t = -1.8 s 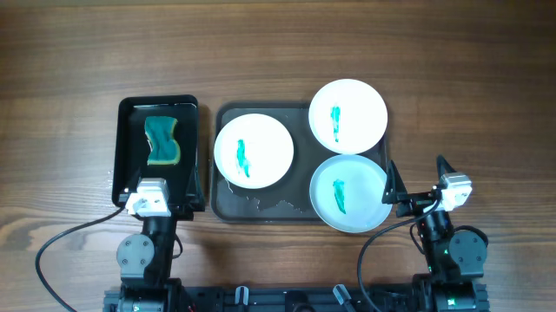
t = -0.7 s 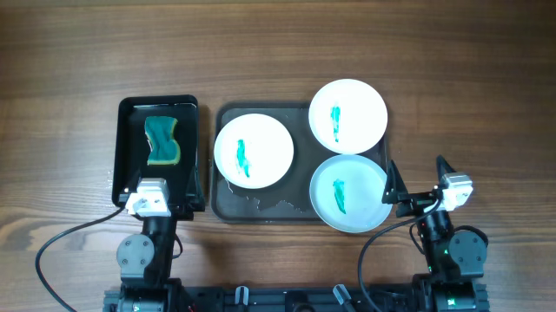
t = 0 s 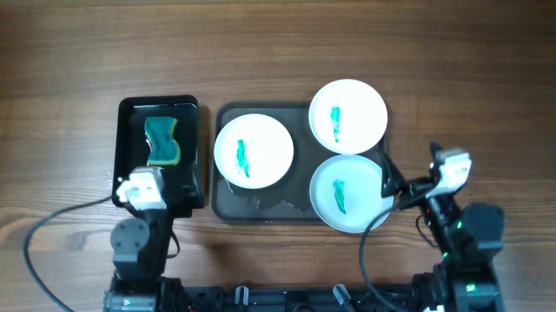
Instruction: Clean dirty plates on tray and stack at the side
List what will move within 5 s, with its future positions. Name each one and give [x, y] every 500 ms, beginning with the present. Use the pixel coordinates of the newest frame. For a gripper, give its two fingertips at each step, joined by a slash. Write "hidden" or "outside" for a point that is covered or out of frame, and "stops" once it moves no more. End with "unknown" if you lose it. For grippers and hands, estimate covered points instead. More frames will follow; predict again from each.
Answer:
green and yellow sponge: [162, 140] [162, 140] [162, 140] [162, 140] [162, 140] [162, 141] [162, 143] [196, 144] [239, 146] [245, 145] [252, 145]
robot's left gripper: [145, 165]/[190, 162] [145, 142]/[190, 124] [137, 148]/[178, 125] [129, 152]/[170, 127] [130, 160]/[170, 136] [143, 150]/[171, 137] [167, 141]/[167, 141] [204, 114]/[204, 114] [240, 144]/[240, 144] [254, 154]/[254, 154] [264, 155]/[264, 155]
robot's right gripper: [384, 152]/[430, 142] [371, 119]/[410, 119] [306, 133]/[324, 134] [290, 143]/[296, 142] [288, 146]/[288, 146] [288, 145]/[288, 145] [288, 144]/[288, 144] [291, 148]/[291, 148] [295, 149]/[295, 149] [297, 149]/[297, 149] [299, 147]/[299, 147]

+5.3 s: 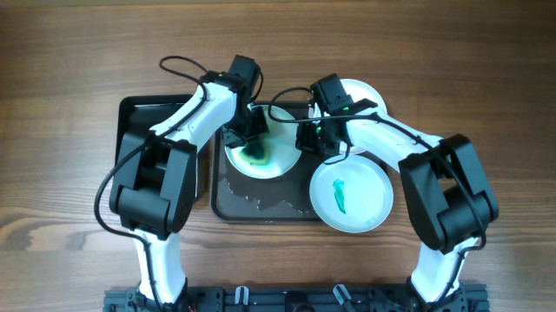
green and yellow sponge: [255, 145] [281, 144] [249, 147] [263, 146] [251, 145] [249, 137] [225, 114] [225, 111] stops
white plate: [263, 142] [262, 142] [262, 144] [262, 144] [261, 143] [263, 142] [273, 137] [287, 108] [308, 92] [287, 132] [448, 136]
robot's left gripper: [253, 143]/[253, 143] [281, 146]/[281, 146] [247, 147]/[247, 147] [260, 131]/[260, 131] [282, 146]/[282, 146] [241, 144]/[241, 144] [222, 106]/[222, 106] [220, 103]/[221, 103] stops
robot's right gripper: [299, 146]/[300, 146] [299, 146]/[299, 146] [299, 146]/[299, 146] [298, 146]/[299, 146] [299, 148]/[299, 148] [298, 147]/[299, 147] [311, 131]/[312, 131] [331, 109]/[332, 109] [335, 99]/[336, 99] [329, 121]/[329, 121] [480, 161]/[481, 161]

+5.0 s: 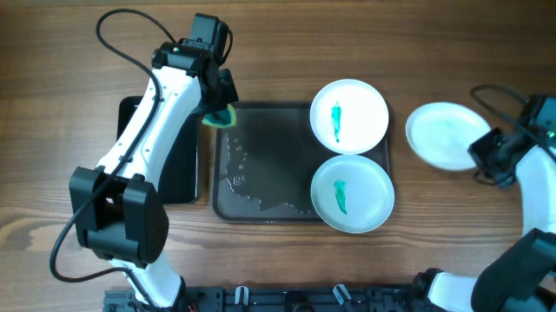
green and yellow sponge: [221, 111] [221, 111] [221, 111] [221, 111] [221, 111] [221, 111] [237, 129] [258, 157] [257, 159] [255, 157] [254, 154]
white plate: [448, 136] [443, 149] stops
pale blue plate: [353, 193] [353, 193] [353, 190] [348, 184] [306, 166] [274, 154] [270, 152] stops
robot's left gripper: [216, 102]/[216, 102] [217, 101]/[217, 101] [217, 101]/[217, 101] [217, 101]/[217, 101] [217, 101]/[217, 101] [217, 101]/[217, 101] [243, 124]/[244, 124] [285, 151]/[285, 151] [249, 150]/[249, 150] [272, 144]/[272, 144] [262, 154]/[262, 154]
robot's right gripper: [480, 161]/[481, 161] [445, 162]/[455, 172] [389, 178]/[400, 181] [391, 194]/[391, 194] [343, 171]/[344, 171] [306, 159]/[313, 162] [307, 157]/[307, 157] stops

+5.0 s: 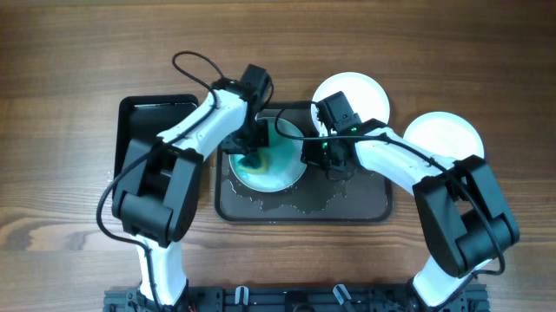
green and yellow sponge: [253, 154] [274, 145] [265, 148] [260, 136] [237, 121] stops
pale blue plate: [268, 154] [267, 153] [266, 154] [273, 153] [287, 151] [318, 123] [319, 120] [317, 134] [447, 141] [443, 149] [443, 149]
robot's left gripper: [255, 153]/[255, 153] [272, 143]/[273, 143] [274, 152]/[274, 152] [240, 140]/[240, 140] [237, 114]/[238, 114] stops
robot's right gripper: [305, 158]/[305, 158] [305, 157]/[305, 157] [304, 158]/[304, 158] [303, 157]/[304, 157] [327, 153]/[328, 153] [358, 129]/[358, 129] [352, 123]/[353, 123] [352, 138]/[352, 138] [480, 172]/[480, 172] [455, 126]/[463, 135] [391, 100]/[404, 102]

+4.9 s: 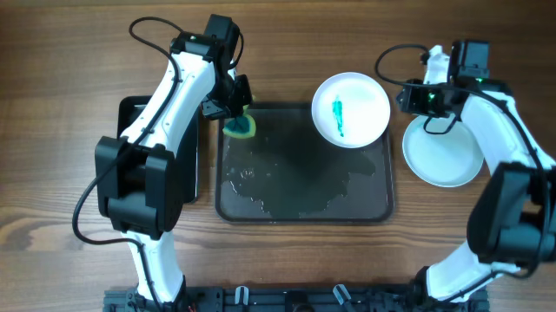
green and yellow sponge: [240, 120] [240, 120] [240, 119] [241, 119] [259, 130] [271, 144] [270, 146] [278, 157] [280, 143] [299, 145] [268, 138]
white plate: [351, 110] [346, 114] [324, 133] [302, 152] [294, 146] [293, 148] [290, 148] stops
robot's left gripper: [239, 114]/[239, 114] [239, 113]/[239, 113] [239, 113]/[239, 113] [239, 112]/[240, 112] [257, 120]/[257, 120] [267, 135]/[267, 135] [300, 145]/[300, 145] [268, 157]/[268, 157] [289, 134]/[289, 134] [308, 156]/[308, 156] [250, 141]/[250, 141]
robot's right gripper: [395, 98]/[410, 101] [384, 103]/[385, 103] [355, 135]/[355, 135] [335, 153]/[344, 155] [329, 153]/[329, 153] [327, 153]/[327, 153] [327, 152]/[328, 152] [323, 160]/[323, 160] [324, 158]/[324, 158] [324, 159]/[324, 159] [320, 158]/[320, 158]

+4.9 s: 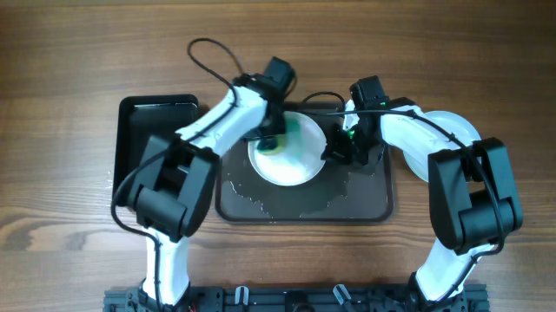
green and yellow sponge: [272, 138] [254, 140] [238, 114] [235, 108] [238, 107] [239, 107] [177, 124] [167, 148] [169, 153] stops
white plate: [288, 148] [283, 150] [311, 125] [348, 88] [402, 103] [439, 140] [444, 147] stops
robot's left gripper: [266, 133]/[266, 133] [253, 136]/[253, 136] [234, 104]/[234, 104] [235, 101]/[235, 101] [237, 102]/[237, 102] [239, 102]/[239, 102] [168, 109]/[168, 109] [147, 158]/[184, 154] [125, 102]/[172, 95] stops
robot's right gripper: [324, 158]/[324, 158] [320, 159]/[320, 159] [328, 150]/[328, 150] [388, 98]/[388, 98] [391, 119]/[392, 120] [489, 170]/[490, 171] [430, 119]/[451, 134] [393, 121]/[419, 129] [419, 112]/[466, 121] [424, 101]/[483, 92] [384, 165]/[429, 154]

